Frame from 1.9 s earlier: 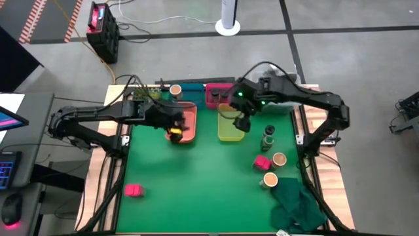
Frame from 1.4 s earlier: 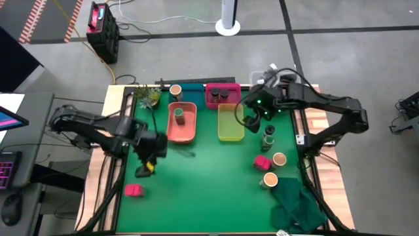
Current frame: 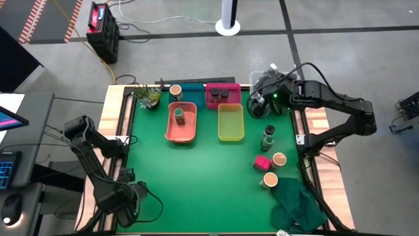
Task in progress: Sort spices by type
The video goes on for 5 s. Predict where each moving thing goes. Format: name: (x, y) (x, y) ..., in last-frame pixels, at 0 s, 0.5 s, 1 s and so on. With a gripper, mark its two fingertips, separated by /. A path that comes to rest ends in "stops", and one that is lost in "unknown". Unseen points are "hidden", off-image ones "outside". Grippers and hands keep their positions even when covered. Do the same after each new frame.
pink-lidded spice box: hidden (135, 191) (139, 187) (167, 169) (189, 149) (210, 128) (232, 108) (228, 115) stops
robot's left gripper: (132, 181)/(132, 198) (131, 181)/(132, 197) (138, 182)/(137, 191) (166, 164)/(166, 173) (198, 139)/(199, 147) (216, 111)/(219, 118) (230, 106)/(232, 113) (228, 110)/(229, 118) (230, 106)/(231, 116) (217, 97)/(221, 106) (223, 106)/(225, 117)
robot's right gripper: (249, 99)/(260, 86) (246, 99)/(257, 86) (246, 99)/(257, 86) (252, 105)/(262, 92) (263, 112)/(274, 100) (269, 114)/(281, 104) (263, 115)/(275, 107) (259, 114)/(271, 106) (260, 114)/(272, 106) (265, 118)/(276, 108) (260, 158)/(263, 142)

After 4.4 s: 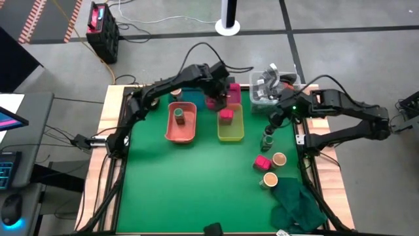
pink-lidded spice box: (262, 163) (262, 163) (262, 163) (262, 163) (262, 164) (263, 164) (259, 162) (246, 146) (237, 133) (228, 130) (227, 130)
robot's left gripper: (219, 96)/(223, 105) (222, 102)/(224, 113) (206, 114)/(211, 125) (179, 107)/(186, 117) (173, 106)/(179, 117) (173, 106)/(179, 117) (172, 105)/(179, 116) (172, 104)/(179, 115) (171, 105)/(179, 115) stops
robot's right gripper: (266, 115)/(277, 107) (260, 150)/(264, 136) (260, 166)/(262, 150) (255, 167)/(260, 153) (255, 166)/(264, 154) (257, 168)/(264, 155) (256, 168)/(260, 159) (237, 151)/(241, 142) (232, 131)/(237, 123) (225, 130)/(226, 121) (224, 134)/(225, 123)

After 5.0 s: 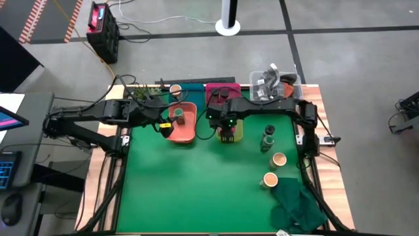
green-capped spice jar: (266, 144) (266, 144) (266, 144) (266, 144) hidden hidden hidden (264, 142) (256, 144) (249, 146) (241, 148)
robot's left gripper: (170, 107)/(177, 117) (169, 108)/(176, 118) (170, 108)/(177, 119) (178, 121)/(182, 132) (185, 126)/(188, 137) (185, 125)/(188, 135) (184, 129)/(187, 140) (183, 130)/(186, 141) (183, 130)/(186, 141) (187, 131)/(189, 142) (207, 141)/(206, 152)
robot's right gripper: (224, 134)/(225, 123) (226, 129)/(228, 117) (232, 120)/(238, 109) (250, 131)/(258, 121) (269, 132)/(280, 125) (267, 143)/(280, 139) (262, 145)/(275, 143) (259, 143)/(271, 141) (255, 144)/(266, 142) (251, 152)/(257, 146) (235, 149)/(238, 139)

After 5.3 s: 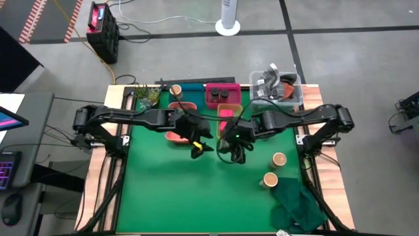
green-capped spice jar: (228, 147) (223, 146) (221, 146) (218, 144) (212, 140) (203, 135) (194, 130) (192, 126) (193, 125) (197, 128) (196, 129)
robot's left gripper: (213, 139)/(214, 151) (217, 137)/(216, 153) (220, 139)/(218, 153) (218, 142)/(217, 151) (209, 138)/(209, 146) (193, 132)/(195, 139) (192, 130)/(193, 138) (194, 127)/(196, 134) (194, 123)/(196, 132) (187, 122)/(191, 133) (194, 126)/(198, 137)
robot's right gripper: (227, 151)/(228, 141) (223, 150)/(224, 139) (221, 150)/(222, 140) (219, 149)/(220, 138) (229, 148)/(233, 131) (216, 148)/(219, 132) (194, 133)/(199, 119) (186, 127)/(189, 114) (188, 125)/(191, 116) (191, 127)/(193, 118) (189, 128)/(192, 118)

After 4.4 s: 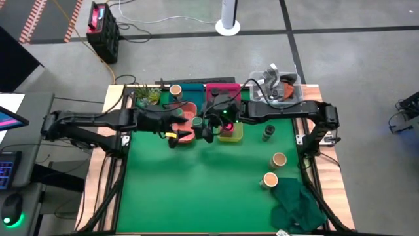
green-capped spice jar: (197, 128) (196, 129) (196, 130) (195, 130) (194, 130) (192, 129) (186, 128) (180, 127) (179, 128) stops
robot's left gripper: (188, 121)/(192, 133) (193, 126)/(197, 137) (197, 124)/(200, 135) (197, 125)/(200, 136) (197, 129)/(199, 137) (193, 126)/(195, 134) (184, 123)/(187, 130) (180, 124)/(183, 131) (178, 125)/(183, 132) (177, 124)/(183, 132) (174, 116)/(181, 125)
robot's right gripper: (191, 127)/(194, 118) (189, 127)/(191, 118) (190, 131)/(192, 121) (189, 131)/(191, 122) (189, 132)/(191, 122) (192, 129)/(196, 115) (199, 131)/(203, 116) (198, 131)/(204, 116) (199, 131)/(204, 117) (201, 132)/(207, 118) (205, 133)/(210, 119)

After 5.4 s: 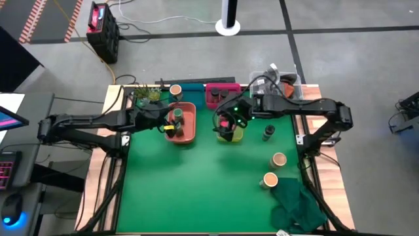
black-capped spice jar: (268, 133) (268, 133) (268, 133) (268, 133) (268, 133) (268, 133) (268, 133) hidden hidden hidden (246, 110)
robot's left gripper: (175, 109)/(183, 118) (176, 108)/(183, 118) (176, 108)/(183, 118) (176, 108)/(183, 118) (176, 105)/(184, 113) (175, 107)/(184, 115) (189, 111)/(194, 120) (195, 105)/(200, 115) (193, 97)/(199, 106) (190, 92)/(197, 100) (189, 90)/(197, 98)
robot's right gripper: (213, 130)/(218, 115) (219, 118)/(223, 101) (219, 120)/(222, 103) (219, 120)/(223, 103) (240, 130)/(243, 113) (257, 129)/(267, 115) (266, 131)/(279, 122) (265, 134)/(278, 125) (265, 135)/(275, 127) (263, 134)/(269, 129) (242, 111)/(247, 104)

